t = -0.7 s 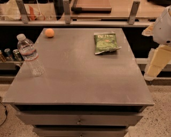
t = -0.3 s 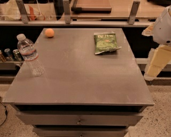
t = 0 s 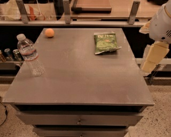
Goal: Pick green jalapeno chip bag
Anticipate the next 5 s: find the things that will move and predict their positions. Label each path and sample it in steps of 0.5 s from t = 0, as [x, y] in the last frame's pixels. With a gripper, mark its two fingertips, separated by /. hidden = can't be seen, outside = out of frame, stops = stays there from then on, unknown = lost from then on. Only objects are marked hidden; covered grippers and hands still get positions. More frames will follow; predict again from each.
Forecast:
robot gripper with yellow fingers: [144, 74]/[140, 31] [125, 59]/[132, 25] [115, 50]/[129, 23] [110, 46]/[127, 23] [105, 44]/[125, 24] [100, 43]/[122, 26] [94, 42]/[120, 29] [91, 45]/[115, 34] [92, 46]/[112, 38] [96, 45]/[110, 39] [99, 42]/[109, 39]

